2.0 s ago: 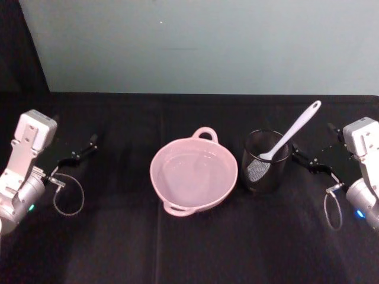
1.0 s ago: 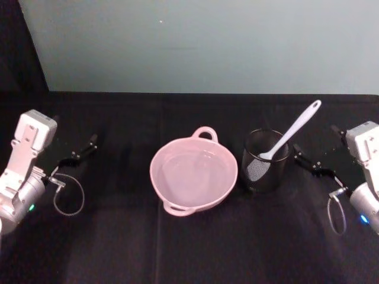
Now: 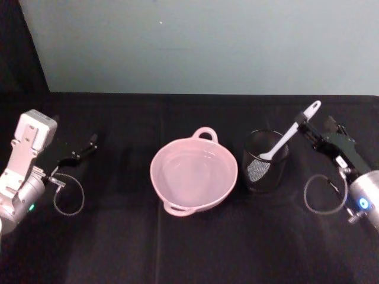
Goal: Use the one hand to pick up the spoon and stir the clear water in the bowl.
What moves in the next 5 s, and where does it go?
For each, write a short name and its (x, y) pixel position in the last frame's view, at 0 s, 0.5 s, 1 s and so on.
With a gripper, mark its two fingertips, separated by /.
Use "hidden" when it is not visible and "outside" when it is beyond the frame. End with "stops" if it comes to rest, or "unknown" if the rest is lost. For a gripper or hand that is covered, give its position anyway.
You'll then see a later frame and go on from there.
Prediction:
white silicone spoon: (282, 143) (282, 143) (282, 143) (281, 144) (281, 141) (281, 128) (282, 109) (282, 94) (282, 94) (258, 94) (217, 120)
robot's right gripper: (298, 117)/(325, 120) (297, 103)/(317, 113) (298, 98)/(315, 105) (301, 100)/(308, 103) (300, 100)/(303, 101) (287, 83)/(291, 82) (280, 49)/(284, 47) (278, 41)/(282, 38) (279, 41)/(282, 38) (248, 42)/(251, 39) (189, 72)/(192, 68)

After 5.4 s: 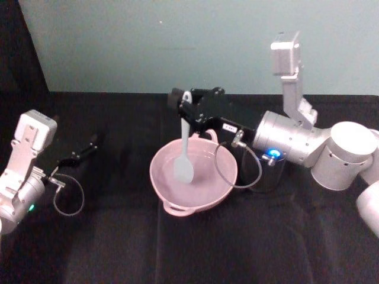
white silicone spoon: (185, 141) (192, 138) (199, 136) (203, 133) (204, 130) (206, 128) (198, 135) (187, 144) (195, 133) (202, 130) (191, 142)
robot's right gripper: (169, 99)/(172, 96) (156, 98)/(158, 95) (181, 92)/(183, 89) (172, 106)/(175, 103) (159, 101)/(162, 98) (186, 85)/(190, 83) (188, 99)/(192, 95) (163, 108)/(167, 104) (168, 92)/(171, 90) (193, 87)/(197, 84) (176, 103)/(180, 100)

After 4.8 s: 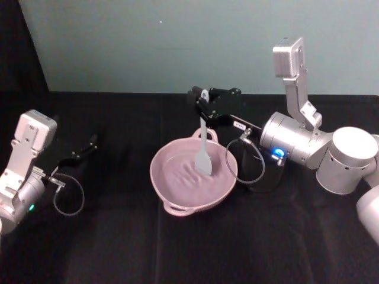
white silicone spoon: (204, 136) (172, 150) (182, 140) (203, 129) (188, 134) (172, 139) (188, 131) (205, 133) (194, 141) (178, 136) (195, 127)
robot's right gripper: (188, 97)/(191, 94) (153, 111)/(156, 107) (157, 98)/(160, 95) (189, 88)/(192, 86) (175, 103)/(179, 100) (149, 104)/(152, 101) (174, 88)/(177, 85) (194, 90)/(198, 87) (166, 111)/(170, 107) (152, 98)/(155, 94) (183, 82)/(186, 80)

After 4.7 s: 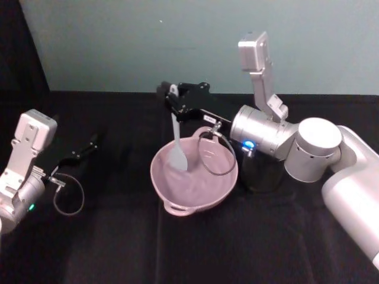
white silicone spoon: (176, 131) (208, 124) (195, 141) (177, 142) (194, 130) (200, 140) (195, 132) (189, 119) (250, 89) (267, 111) (272, 127)
robot's right gripper: (159, 91)/(162, 88) (194, 83)/(197, 80) (180, 102)/(183, 99) (154, 107)/(157, 103) (178, 89)/(181, 87) (190, 98)/(193, 95) (156, 110)/(159, 106) (173, 77)/(176, 73) (244, 41)/(249, 37) (264, 63)/(268, 60) (270, 88)/(274, 87)

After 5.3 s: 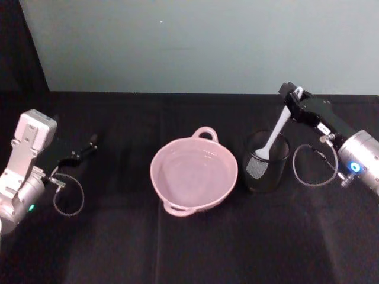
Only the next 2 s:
white silicone spoon: (273, 136) (278, 140) (280, 142) stops
robot's right gripper: (283, 89)/(286, 88) (294, 90)/(300, 91) (292, 95)/(306, 98) (298, 129)/(322, 127) (307, 164)/(336, 152)

